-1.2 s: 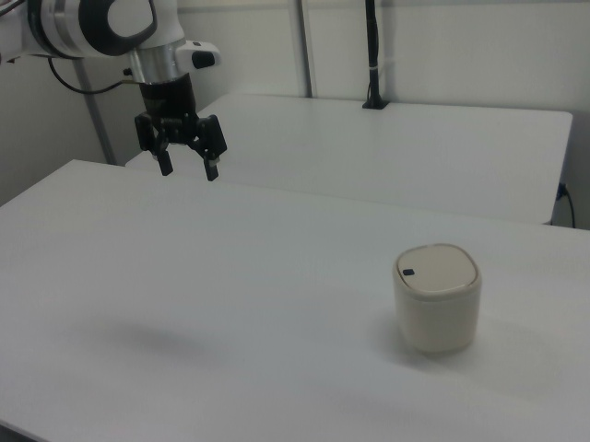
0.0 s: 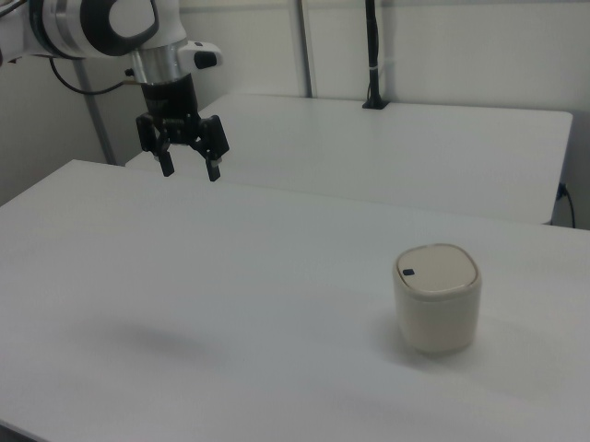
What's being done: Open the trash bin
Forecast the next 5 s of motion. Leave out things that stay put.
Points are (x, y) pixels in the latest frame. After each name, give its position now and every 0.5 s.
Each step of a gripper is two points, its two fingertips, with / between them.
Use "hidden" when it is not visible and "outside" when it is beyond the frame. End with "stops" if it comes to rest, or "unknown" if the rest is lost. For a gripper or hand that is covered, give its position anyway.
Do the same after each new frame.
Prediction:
gripper: (214, 179)/(172, 175) (215, 179)/(172, 175) (216, 179)/(174, 174) (214, 178)/(172, 174) (213, 178)/(171, 174) (196, 184)/(191, 183) (213, 186)/(212, 186) (296, 208)/(295, 208) (379, 235)/(379, 235) (413, 262)/(413, 262) (419, 273)/(418, 273)

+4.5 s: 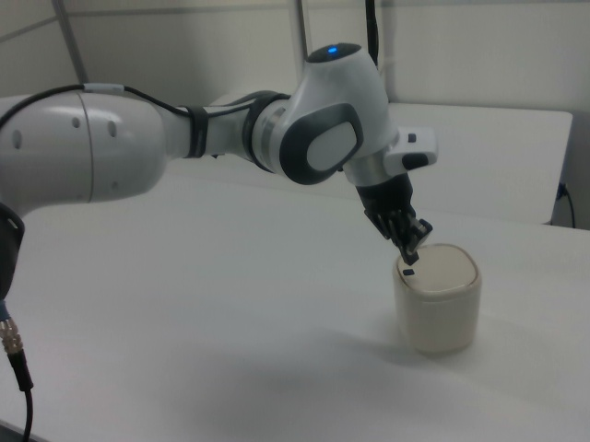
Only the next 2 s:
gripper: (413, 260)/(413, 260) (419, 273)/(418, 273) (391, 238)/(390, 238) (265, 191)/(264, 191) (202, 182)/(199, 182)

